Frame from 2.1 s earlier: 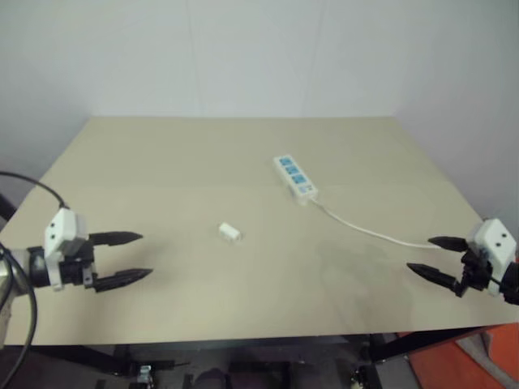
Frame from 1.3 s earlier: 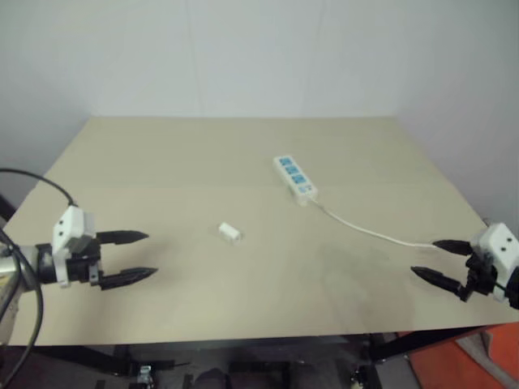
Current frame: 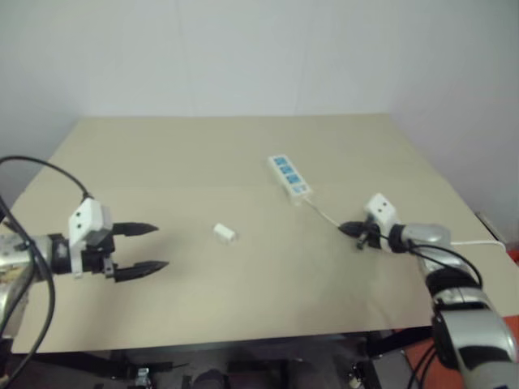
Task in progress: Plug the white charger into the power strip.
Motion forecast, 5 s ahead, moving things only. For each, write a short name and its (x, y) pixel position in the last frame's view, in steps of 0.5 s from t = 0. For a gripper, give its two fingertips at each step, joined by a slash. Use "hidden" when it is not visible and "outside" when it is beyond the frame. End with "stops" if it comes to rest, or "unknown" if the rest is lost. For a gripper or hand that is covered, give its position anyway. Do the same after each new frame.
white power strip with blue sockets: (290, 178) (311, 201) (308, 200) (308, 200) (309, 199) (310, 200) (308, 200) (311, 201) (311, 201) (311, 201) (292, 211)
left gripper: (159, 229)/(170, 263) (165, 224)/(174, 258) (166, 221)/(175, 255) (165, 229)/(174, 262) (164, 230)/(174, 263) (200, 191)/(202, 229) (261, 227)/(241, 253) (246, 224)/(224, 247) (243, 224)/(223, 247) (238, 229)/(225, 246) (238, 217)/(231, 230)
right gripper: (341, 224)/(338, 229) (370, 256)/(367, 261) (340, 221)/(318, 237) (333, 209)/(310, 221) (329, 207)/(307, 215) (331, 208)/(309, 217) (329, 207)/(307, 217) (332, 209)/(310, 219) (332, 209)/(310, 219) (332, 209)/(310, 219) (316, 213)/(299, 228)

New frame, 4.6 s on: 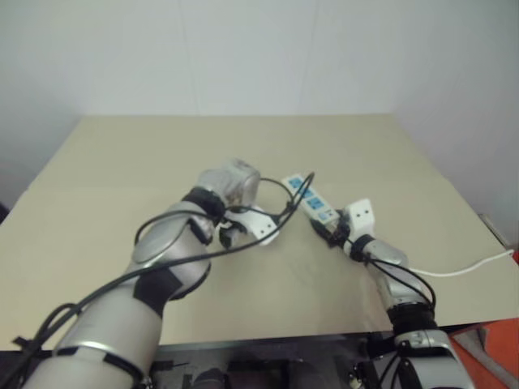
white charger: (229, 233) (230, 221) (232, 209) (234, 210) (236, 232) (245, 240) (251, 244) (248, 249) (248, 253) stops
white power strip with blue sockets: (311, 201) (287, 214) (264, 227) (247, 239) (241, 253) (238, 256) stops
left gripper: (235, 231)/(226, 246) (239, 213)/(233, 227) (243, 195)/(239, 208) (246, 193)/(244, 205) (248, 217)/(247, 227) (255, 225)/(254, 236) (261, 229)/(261, 239) (258, 234)/(257, 244) (258, 240)/(258, 252) (257, 241)/(256, 261) (255, 241)/(254, 271)
right gripper: (332, 209)/(310, 219) (312, 214)/(296, 230) (292, 220)/(282, 242) (277, 227)/(271, 254) (269, 238)/(267, 266) (267, 241)/(265, 269) (265, 241)/(263, 269) stops

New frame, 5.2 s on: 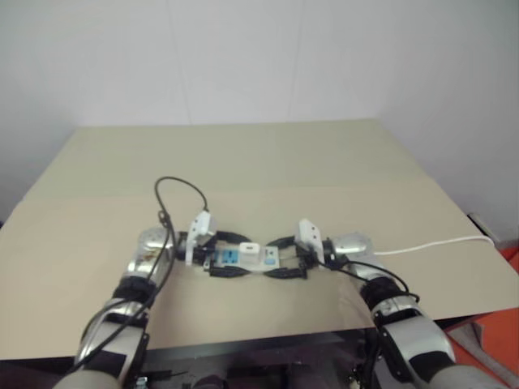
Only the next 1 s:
left gripper: (252, 241)/(251, 272) (210, 243)/(213, 277) (167, 246)/(175, 281)
right gripper: (264, 245)/(263, 273) (306, 242)/(304, 273) (348, 239)/(345, 272)

